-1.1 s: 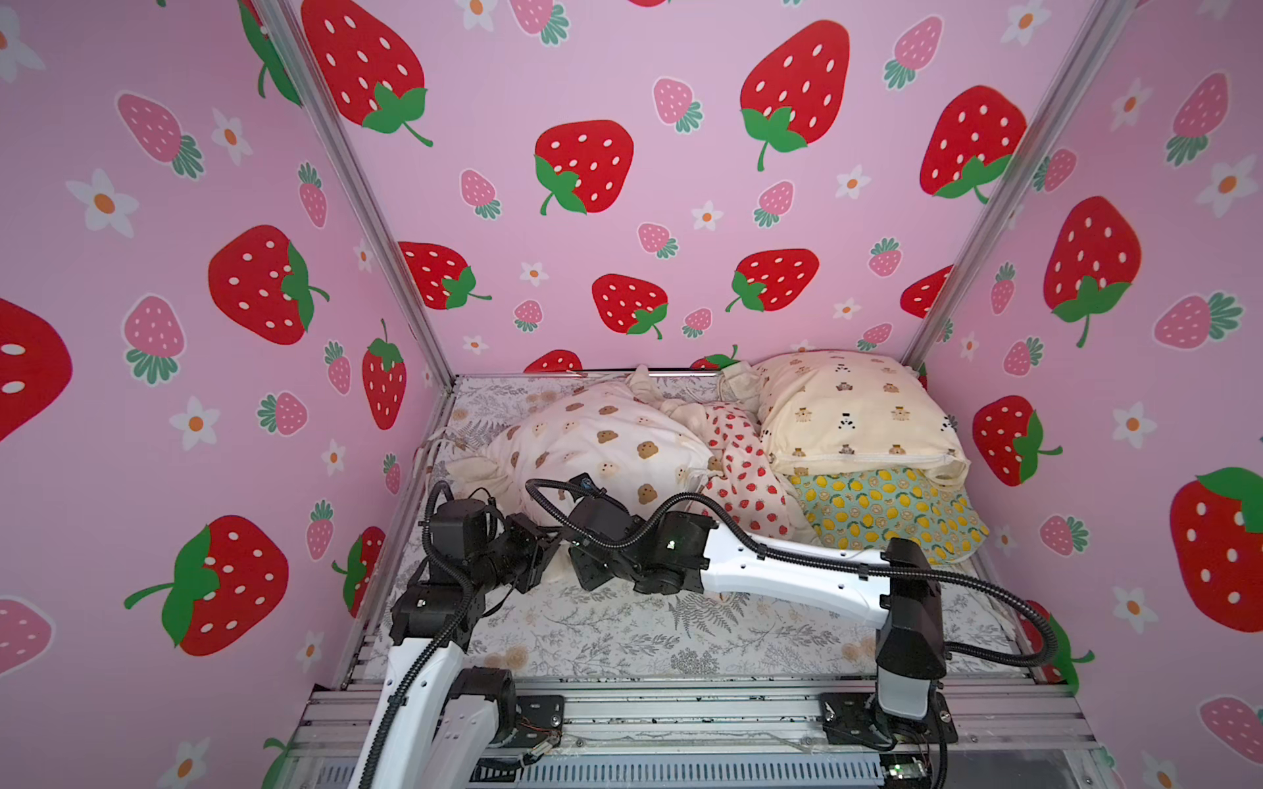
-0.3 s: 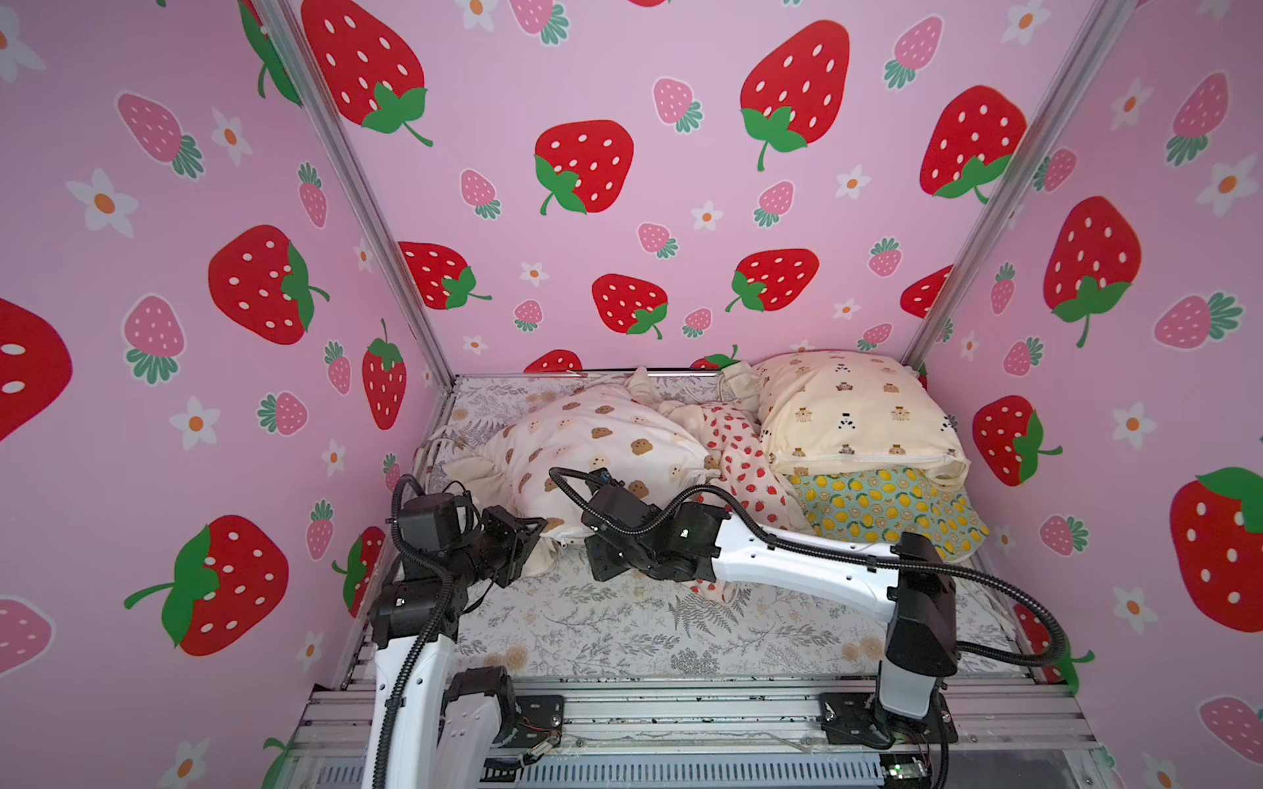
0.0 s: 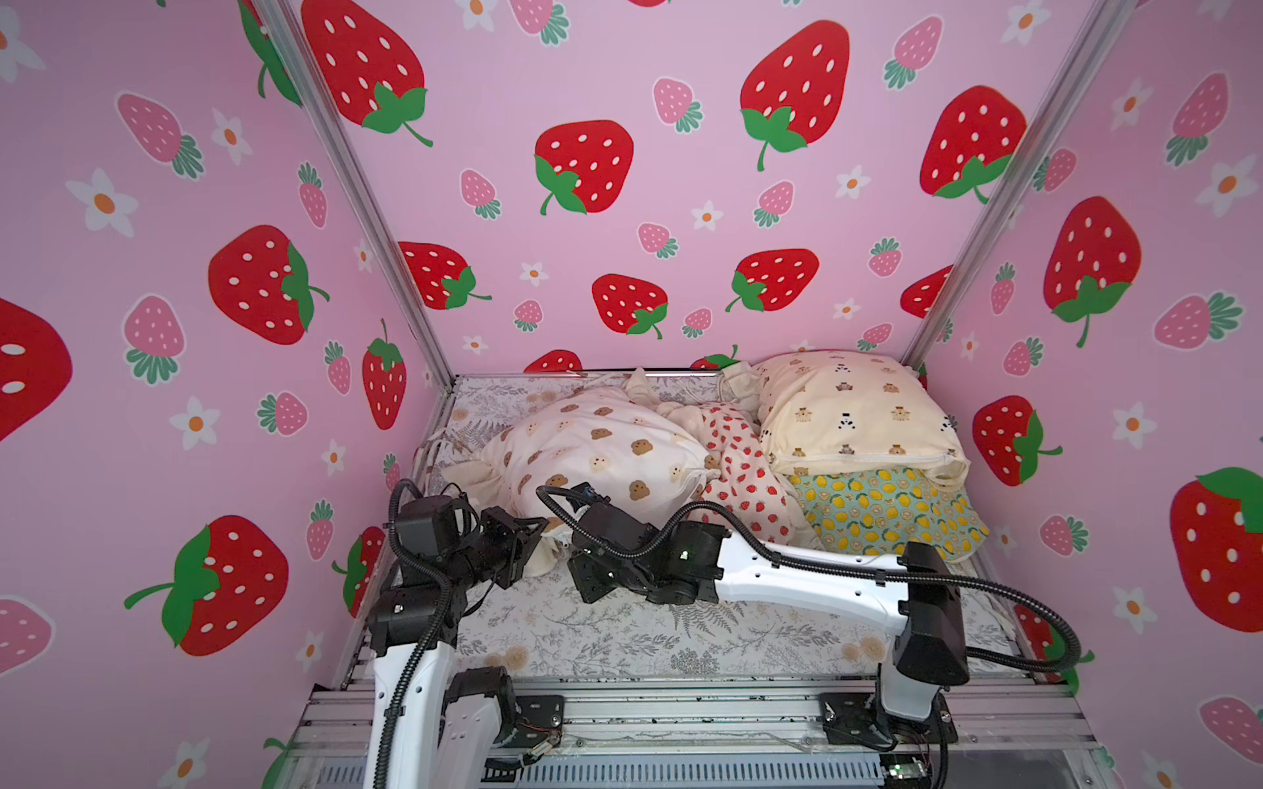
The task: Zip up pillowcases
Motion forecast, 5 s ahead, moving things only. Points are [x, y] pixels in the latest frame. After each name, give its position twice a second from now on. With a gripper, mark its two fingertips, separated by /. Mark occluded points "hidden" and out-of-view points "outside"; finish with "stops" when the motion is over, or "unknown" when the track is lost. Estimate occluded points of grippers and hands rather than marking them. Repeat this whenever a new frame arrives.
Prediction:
white pillow with brown bear print: [594, 464] [594, 464] [594, 464] [594, 464] [594, 464] [594, 464] [593, 464] [585, 462] [570, 458] stops
robot's left gripper: [546, 522]/[547, 519] [547, 523]/[547, 521] [548, 524]/[548, 522] [549, 525]/[549, 523] [548, 524]/[548, 522] [548, 527]/[548, 525] [546, 527]/[546, 525] [520, 510]/[520, 508] [482, 503]/[482, 500] [466, 497]/[467, 495] [499, 518]/[500, 516]
robot's right gripper: [569, 565]/[580, 559] [557, 560]/[573, 552] [558, 549]/[570, 544] [556, 552]/[564, 548] [560, 547]/[562, 546] [565, 542]/[567, 542] [581, 543]/[583, 543] [600, 530]/[602, 530] [637, 511]/[638, 511] [678, 481]/[680, 481] [686, 453]/[687, 453]

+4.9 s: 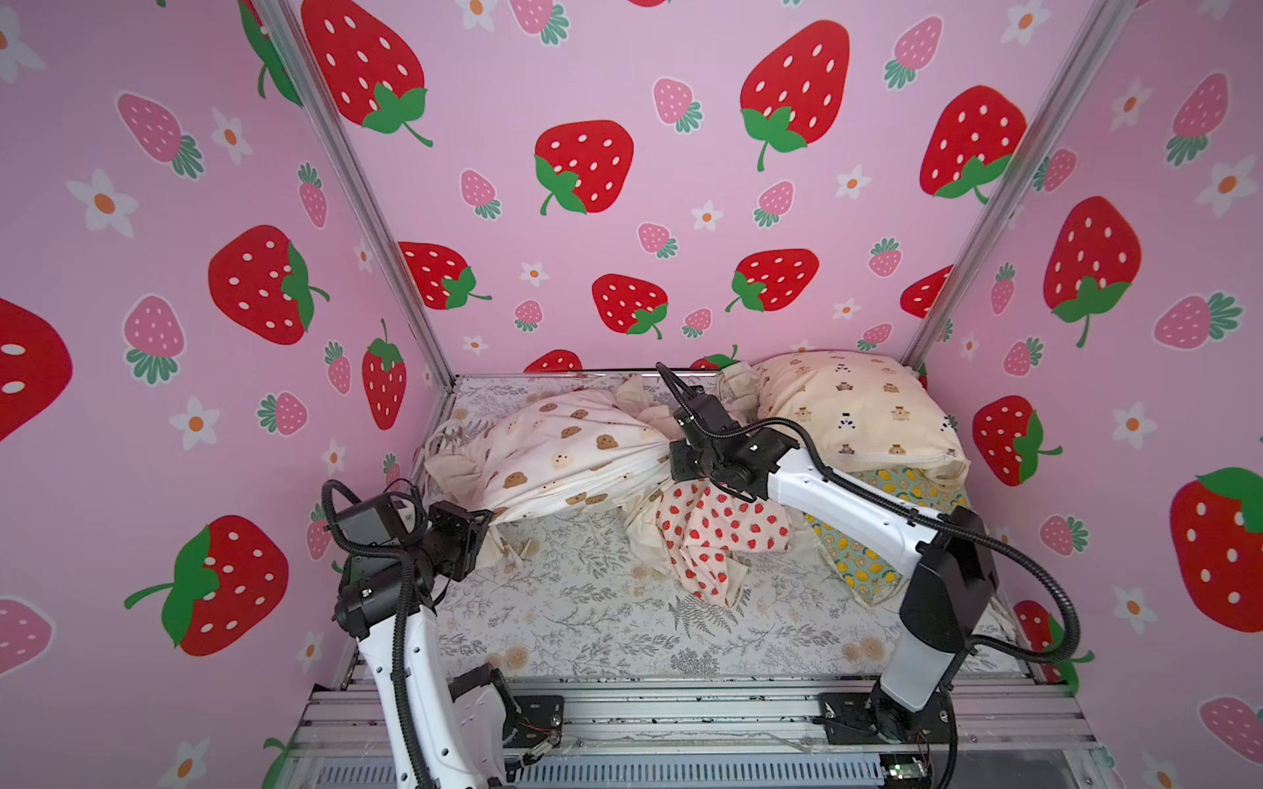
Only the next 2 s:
white pillow with brown bear print: [562, 454] [574, 467] [572, 489] stops
robot's left gripper: [487, 514]/[487, 512] [502, 541]/[514, 520] [439, 534]/[479, 492] [465, 531]/[513, 511] [494, 500]/[541, 492]
robot's right gripper: [684, 452]/[685, 452] [693, 449]/[718, 444] [808, 441]/[867, 444] [875, 519]/[929, 533] [846, 492]/[894, 498]

